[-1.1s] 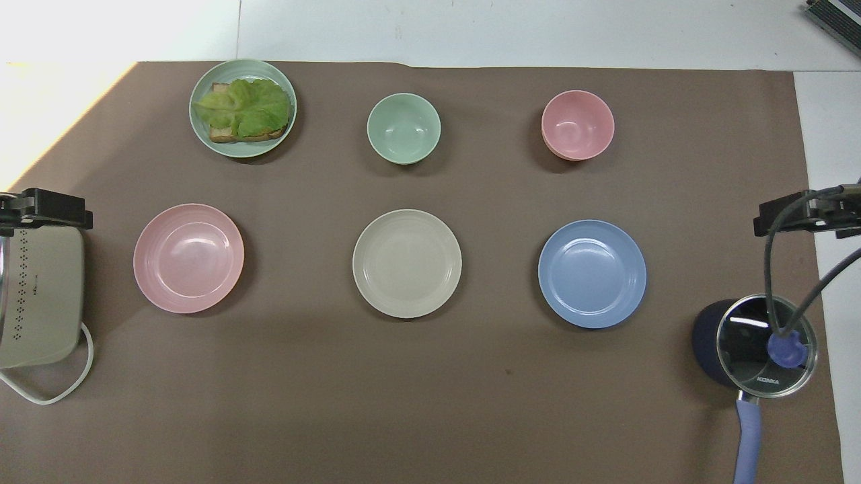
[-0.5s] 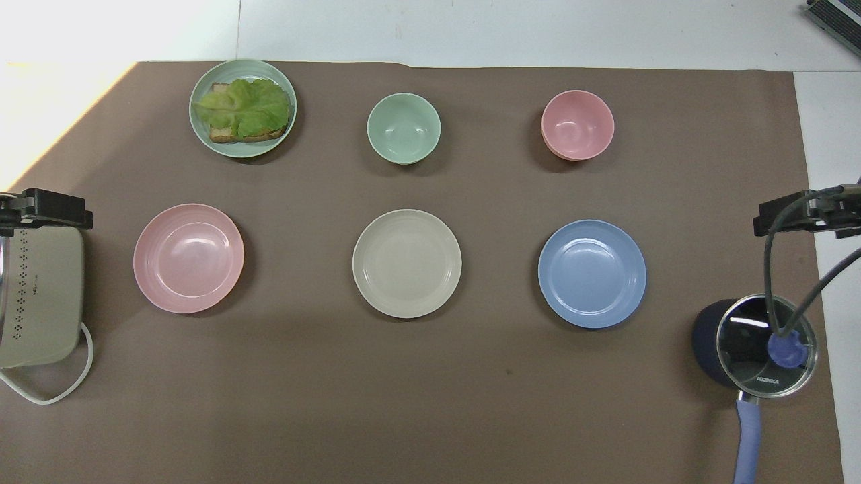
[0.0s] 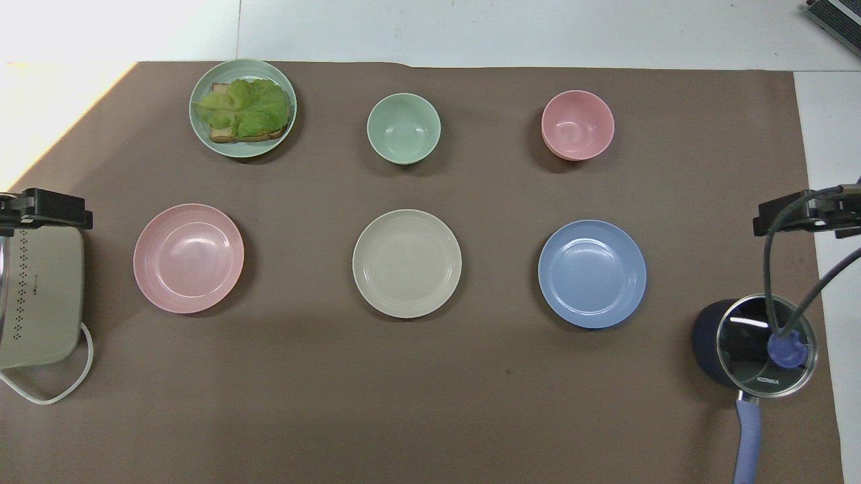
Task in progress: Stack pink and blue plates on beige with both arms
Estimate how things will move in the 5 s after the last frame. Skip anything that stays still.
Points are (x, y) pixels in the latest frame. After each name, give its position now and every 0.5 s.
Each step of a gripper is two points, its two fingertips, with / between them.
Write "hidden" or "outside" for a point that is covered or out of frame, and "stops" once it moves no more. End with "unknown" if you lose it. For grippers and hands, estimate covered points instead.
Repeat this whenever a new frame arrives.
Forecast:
pink plate: (188, 258) (188, 258) (188, 258) (188, 258) (188, 258) (188, 258) (185, 254) (224, 246) (304, 237) (401, 245) (405, 259)
robot's left gripper: (84, 219)/(9, 227) (84, 218)/(10, 226) (79, 234)/(8, 245) (131, 267)/(76, 280) (156, 261)/(108, 275) (159, 260)/(122, 272) (141, 263)/(138, 264) (104, 256)/(101, 257) (243, 244)/(241, 245) (346, 250)/(344, 251) (353, 246)/(334, 251)
robot's right gripper: (836, 229)/(760, 227) (836, 229)/(760, 227) (836, 229)/(760, 227) (836, 229)/(760, 227) (835, 227)/(758, 226) (809, 225)/(736, 224) (711, 243)/(652, 243) (684, 260)/(633, 259) (670, 271)/(634, 270) (646, 275)/(634, 275) (644, 268)/(641, 267)

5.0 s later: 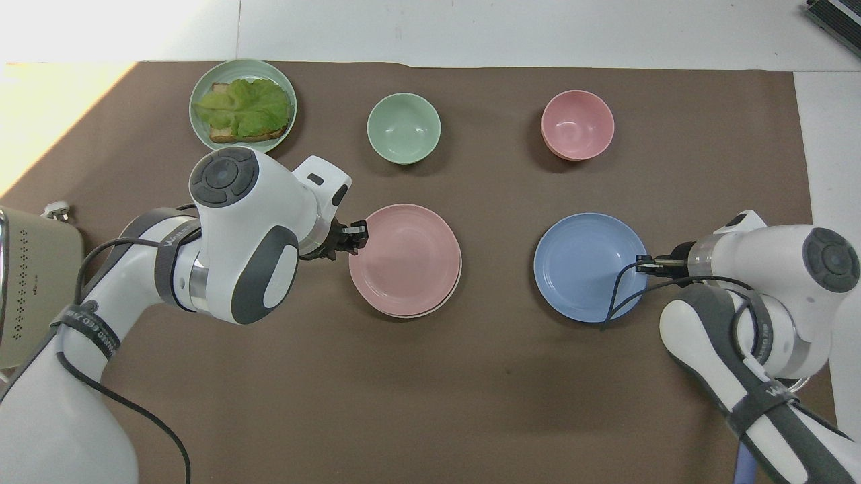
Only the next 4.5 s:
blue plate: (591, 268) (601, 261) (468, 253) (425, 269) (408, 266) stops
robot's left gripper: (353, 246)/(334, 251) (308, 221)/(259, 232) (110, 209)/(49, 215) (89, 203)/(18, 210) (88, 209)/(15, 215) (77, 210)/(2, 216) (70, 216)/outside (63, 217)/outside stops
robot's right gripper: (644, 268)/(641, 267) (662, 260)/(659, 260) (524, 254)/(522, 254) (477, 265)/(475, 265) (471, 264)/(460, 265) (524, 238)/(474, 236) (703, 231)/(641, 219) (818, 226)/(741, 214) (818, 221)/(740, 211) (814, 235)/(737, 225)

